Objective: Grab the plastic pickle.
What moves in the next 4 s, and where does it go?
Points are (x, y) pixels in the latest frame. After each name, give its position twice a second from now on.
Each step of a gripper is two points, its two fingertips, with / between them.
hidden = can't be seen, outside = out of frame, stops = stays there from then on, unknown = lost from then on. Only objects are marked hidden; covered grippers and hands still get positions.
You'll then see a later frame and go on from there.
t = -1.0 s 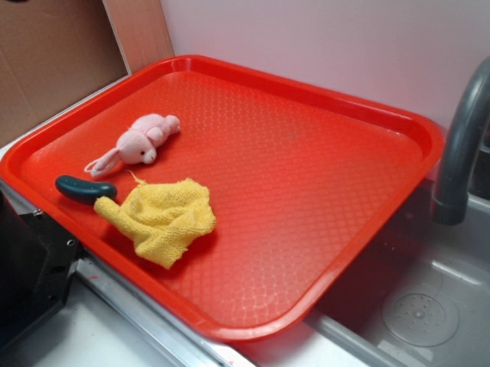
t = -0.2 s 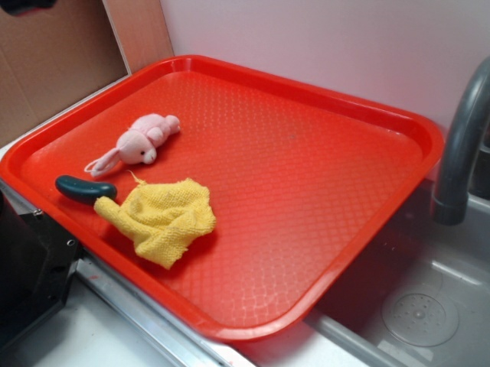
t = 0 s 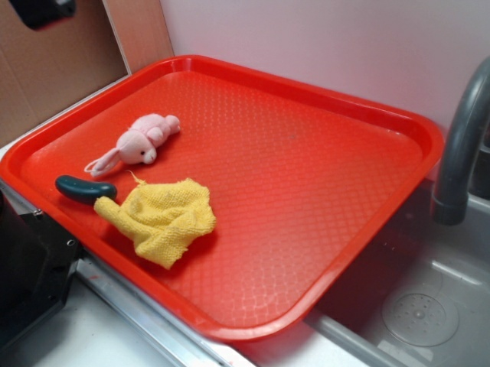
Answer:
dark green plastic pickle: (85, 189) (85, 189) (85, 189) (85, 189) (87, 187) (92, 183) (96, 179) (103, 114) (110, 48)
pink plush bunny: (139, 141) (139, 141) (139, 141) (139, 141) (139, 140) (140, 135) (140, 130) stops
robot's right gripper: outside/(58, 25) (19, 123)/(84, 77) (65, 162)/(109, 113) (79, 180)/(118, 136) (85, 205)/(127, 165) (95, 208)/(128, 178) (100, 205)/(125, 183) (95, 146)/(130, 128) (111, 71)/(149, 62)

